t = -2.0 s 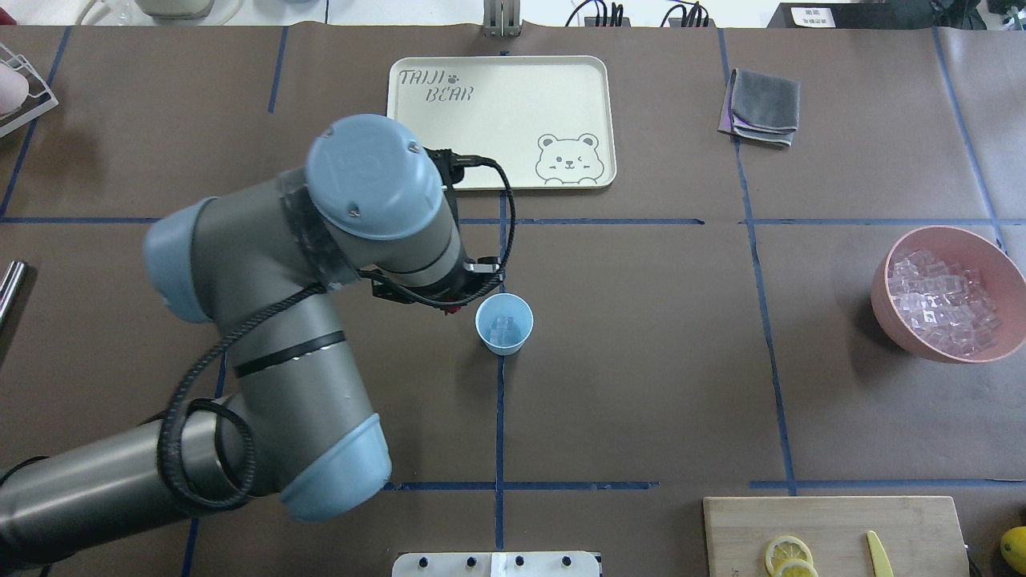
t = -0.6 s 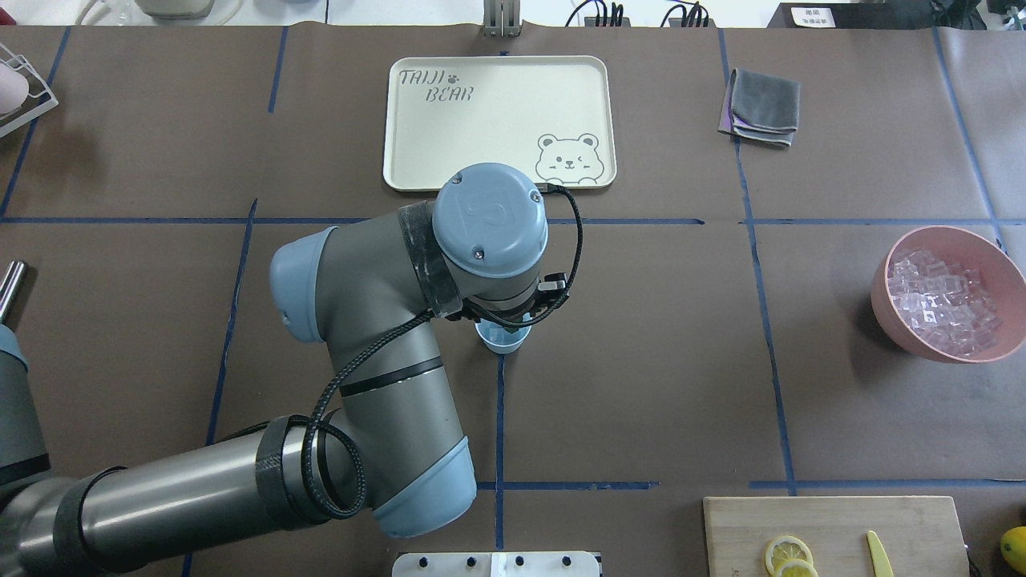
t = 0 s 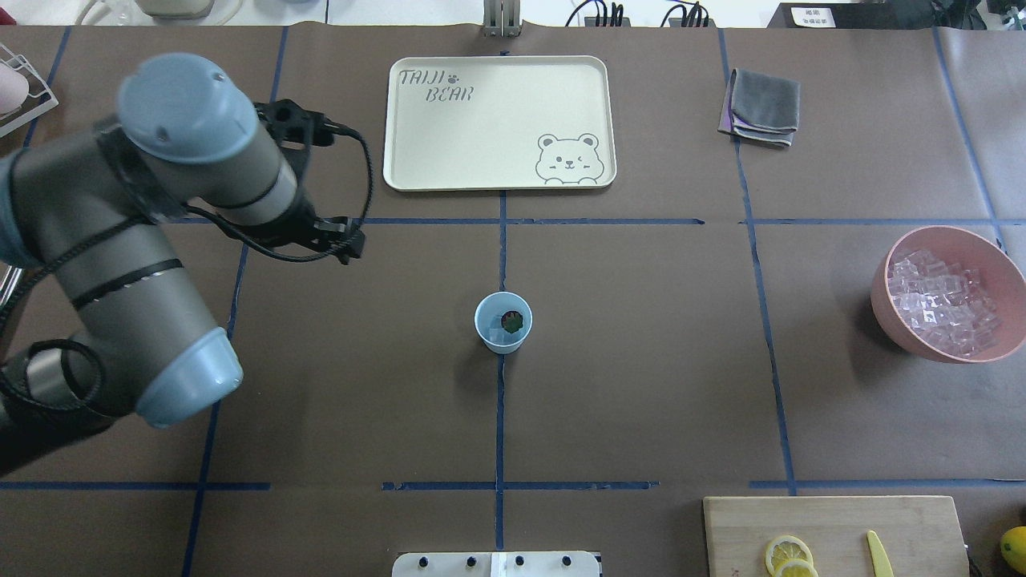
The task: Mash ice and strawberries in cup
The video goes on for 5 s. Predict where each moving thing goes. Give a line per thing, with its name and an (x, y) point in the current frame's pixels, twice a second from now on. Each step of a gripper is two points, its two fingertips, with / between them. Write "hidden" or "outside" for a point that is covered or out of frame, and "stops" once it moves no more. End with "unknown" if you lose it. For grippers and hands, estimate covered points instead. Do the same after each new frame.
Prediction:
steel muddler with black tip: (5, 301) (5, 301) (5, 301) (5, 301) (5, 301) (5, 301) (5, 302) (10, 306) (43, 265) (116, 174) (284, 152)
robot's left gripper: (272, 244)/(340, 256) (35, 207)/(100, 225) outside outside outside/(28, 282) outside/(44, 288) (4, 285)/(41, 290) (19, 285)/(36, 287) (38, 244)/(53, 247) (138, 123)/(152, 131) (304, 99)/(315, 111)

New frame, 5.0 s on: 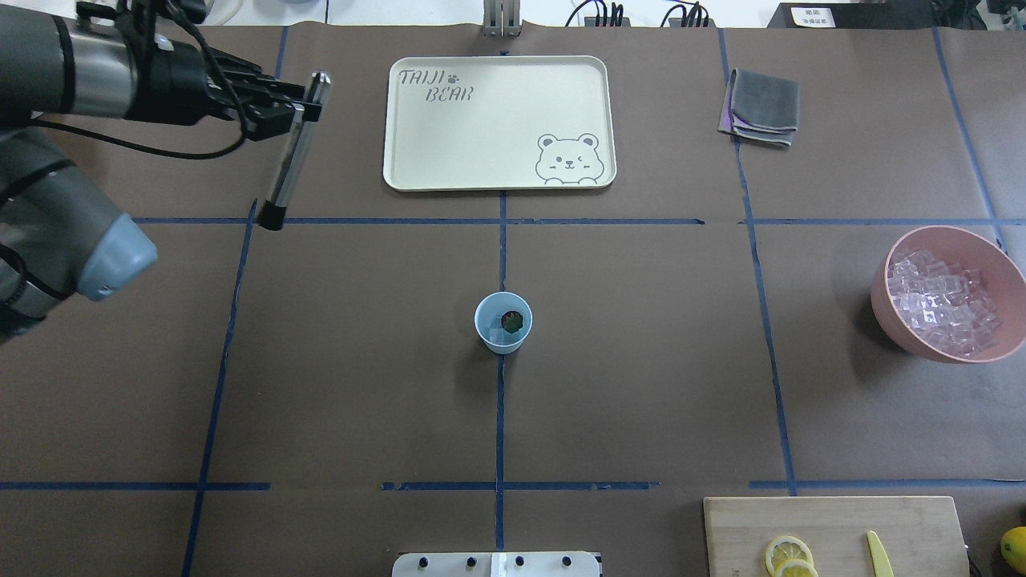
steel muddler with black tip: (295, 151) (440, 195) (498, 220) (510, 245) (507, 273) (499, 300) (500, 307) (500, 275) (502, 236) (490, 209) (423, 218)
robot's left gripper: (315, 102)/(326, 114) (462, 153)/(473, 170) (513, 179)/(524, 199) (515, 214)/(524, 235) (511, 242)/(520, 263) (504, 272)/(512, 293) (506, 282)/(514, 303) (505, 231)/(514, 252) (520, 181)/(531, 202) (514, 160)/(530, 181) (435, 173)/(451, 192)

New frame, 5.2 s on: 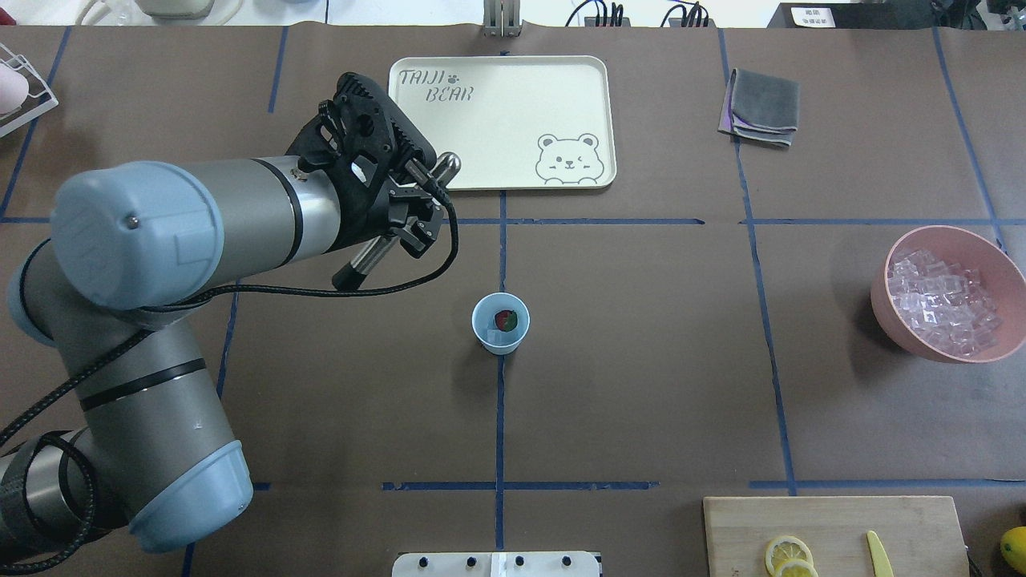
steel muddler with black tip: (398, 223) (207, 216) (77, 216) hidden hidden hidden hidden hidden (0, 293) stops
robot's left gripper: (396, 177)/(412, 195) (240, 166)/(258, 181) (50, 176)/(73, 186) outside outside outside outside/(3, 283) outside/(12, 287) outside/(35, 288) outside/(3, 270) outside

